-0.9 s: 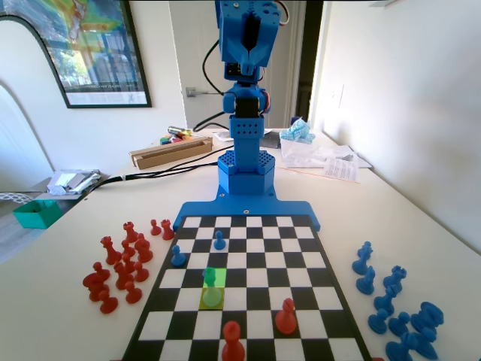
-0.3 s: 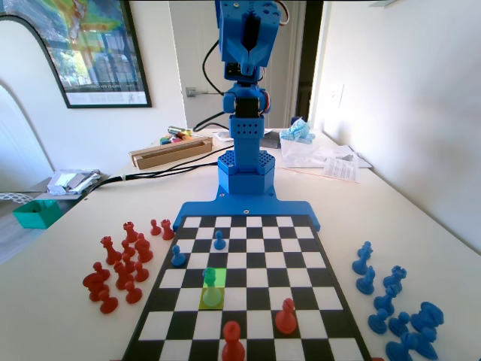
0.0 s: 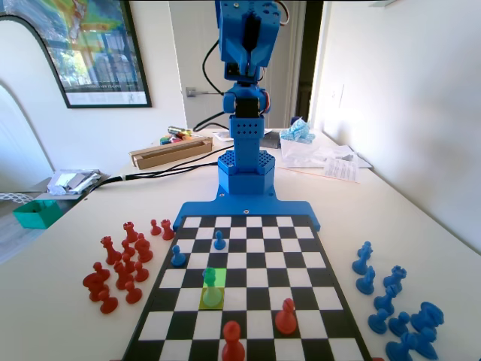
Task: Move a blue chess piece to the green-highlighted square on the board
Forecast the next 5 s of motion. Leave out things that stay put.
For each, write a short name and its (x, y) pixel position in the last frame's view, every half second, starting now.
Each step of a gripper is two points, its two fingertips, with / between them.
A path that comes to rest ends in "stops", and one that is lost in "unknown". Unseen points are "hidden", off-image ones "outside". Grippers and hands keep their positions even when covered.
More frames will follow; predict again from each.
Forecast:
gripper: (241, 90)/(247, 90) (243, 86)/(243, 86) (244, 96)/(244, 96) (233, 161)/(244, 160) (198, 253)/(217, 254) (186, 286)/(209, 286) (194, 298)/(217, 298) (208, 297)/(228, 296) (206, 299)/(226, 299) (203, 304)/(224, 303) (199, 311)/(218, 310)

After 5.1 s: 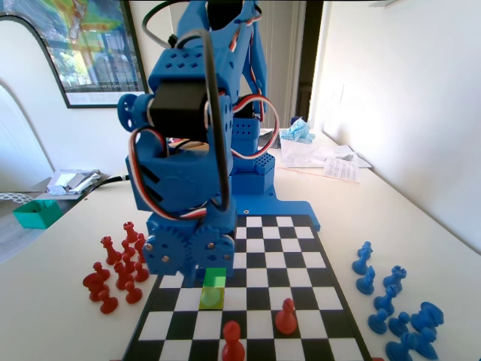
blue king chess piece: (209, 289) (214, 276) (216, 268) (216, 263) (216, 264) stops
gripper: (196, 309)/(207, 309) (203, 304)/(208, 304) (209, 276)/(213, 275) (207, 281)/(212, 281) (205, 283)/(209, 283) (208, 279)/(212, 279) (210, 274)/(231, 273) (224, 216)/(250, 214) (242, 102)/(263, 102) (242, 99)/(250, 100) (240, 91)/(240, 91)

